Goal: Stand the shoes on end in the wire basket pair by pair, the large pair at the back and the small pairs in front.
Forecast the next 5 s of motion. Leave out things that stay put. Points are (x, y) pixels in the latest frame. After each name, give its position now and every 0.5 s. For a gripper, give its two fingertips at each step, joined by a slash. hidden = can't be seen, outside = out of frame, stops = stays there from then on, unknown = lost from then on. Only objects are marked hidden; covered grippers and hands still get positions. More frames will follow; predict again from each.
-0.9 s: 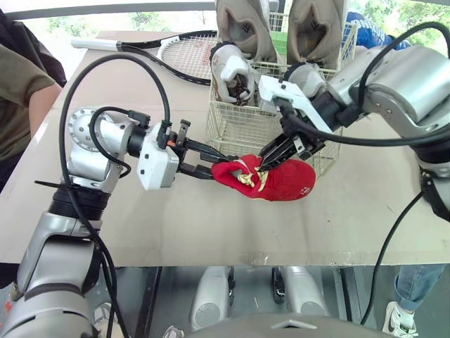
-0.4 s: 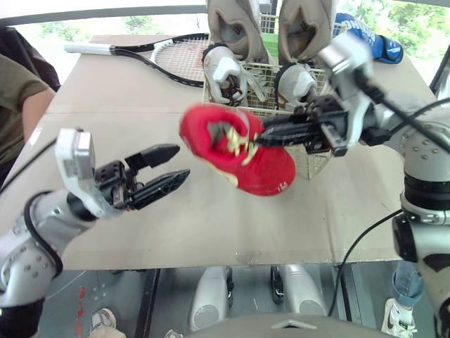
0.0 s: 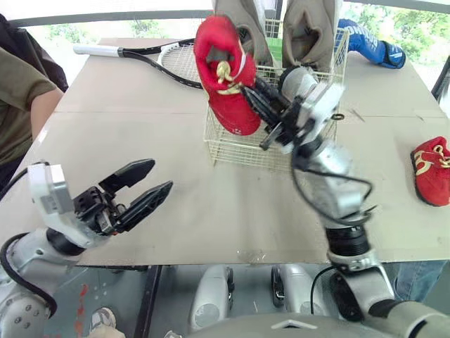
small red shoe: (226, 75) (210, 113) (227, 127) stops
small red shoe: (432, 173) (432, 173) (432, 173) (432, 173) (432, 173) (439, 174) (381, 65) (319, 96) (306, 114) (293, 133) (289, 141)
left gripper: (155, 161)/(173, 182) (147, 165)/(164, 188) (177, 165)/(191, 191) (255, 162)/(266, 193) (285, 168)/(295, 202) (288, 161)/(296, 199) (229, 137)/(240, 163) (172, 155)/(180, 183) (183, 160)/(192, 189) (194, 165)/(203, 194) (197, 171)/(207, 200)
right gripper: (239, 87)/(246, 80) (219, 130)/(226, 115) (264, 165)/(289, 132) outside outside outside (380, 82)/(394, 79) (323, 114)/(335, 111) (303, 131)/(322, 114) (283, 148)/(308, 118) (279, 149)/(297, 126)

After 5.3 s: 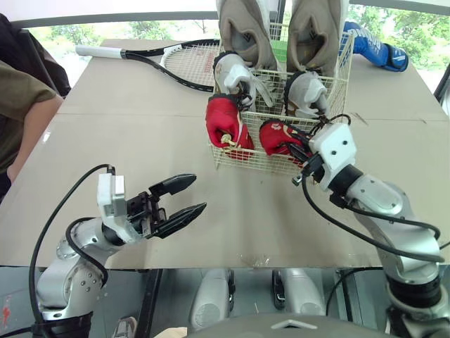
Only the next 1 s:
small red shoe: (290, 142) (302, 128) (303, 139)
small white shoe with brown laces: (302, 101) (311, 96) (313, 101)
right gripper: (284, 144)/(292, 134) (307, 123)/(316, 118) (307, 142)/(316, 137)

